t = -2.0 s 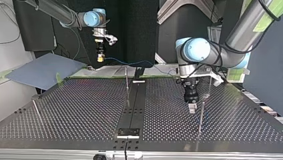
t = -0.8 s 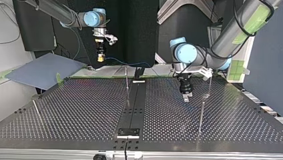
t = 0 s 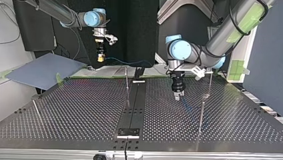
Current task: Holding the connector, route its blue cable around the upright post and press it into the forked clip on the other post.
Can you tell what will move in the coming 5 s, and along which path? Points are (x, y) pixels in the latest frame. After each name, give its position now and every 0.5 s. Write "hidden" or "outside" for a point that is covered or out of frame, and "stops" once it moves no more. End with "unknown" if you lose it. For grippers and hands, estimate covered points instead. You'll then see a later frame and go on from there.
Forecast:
robot's left gripper: (180, 97) (182, 97) (182, 92) (180, 86) (176, 85) (176, 84) (173, 81) (174, 82) (176, 86) (180, 81) (178, 76)

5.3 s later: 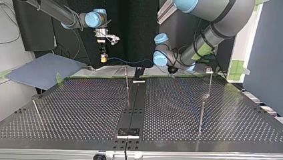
robot's left gripper: (175, 74) (170, 72) (166, 73) (166, 74) (162, 71) (155, 70) (151, 72) (149, 71) (147, 70) (142, 67) (139, 67)
robot's right gripper: (105, 59) (104, 59) (105, 59) (105, 59) (104, 59) (104, 59) (103, 60) (106, 61) (101, 61) (98, 61) (98, 61)

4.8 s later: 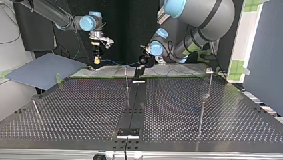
blue cable with connector: (165, 76) (165, 75) (165, 75) (165, 73) (166, 72) (166, 72) (166, 71) (167, 69) stops
robot's right gripper: (98, 61) (100, 61) (103, 63) (103, 59) (106, 60) (105, 61) (107, 61) (110, 60) stops

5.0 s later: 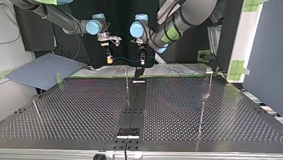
blue cable with connector: (167, 69) (166, 67) (165, 68) (165, 69) (164, 70) (164, 71) (164, 72) (164, 74) (164, 75) stops
robot's left gripper: (143, 63) (139, 61) (138, 60) (137, 62) (136, 62) (136, 62) (137, 64) (137, 64) (140, 65) (139, 72) (140, 76)
robot's right gripper: (110, 60) (109, 61) (105, 63) (103, 64) (103, 64) (101, 66) (100, 67) (99, 67) (99, 67) (98, 67) (94, 68)

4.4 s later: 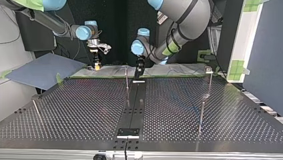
robot's left gripper: (140, 70) (140, 75) (140, 76) (140, 76) (141, 76) (142, 77) (143, 77) (143, 79) (145, 80) (145, 80) (143, 77)
robot's right gripper: (98, 67) (95, 68) (93, 69) (95, 68) (94, 72) (93, 74) (94, 74) (92, 76) (90, 79) (91, 79) (93, 79)

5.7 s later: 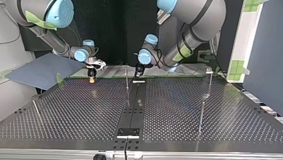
robot's left gripper: (138, 73) (135, 67) (132, 66) (129, 65) (129, 64) (130, 66) (133, 68) (138, 66) (140, 62) (144, 56) (149, 49)

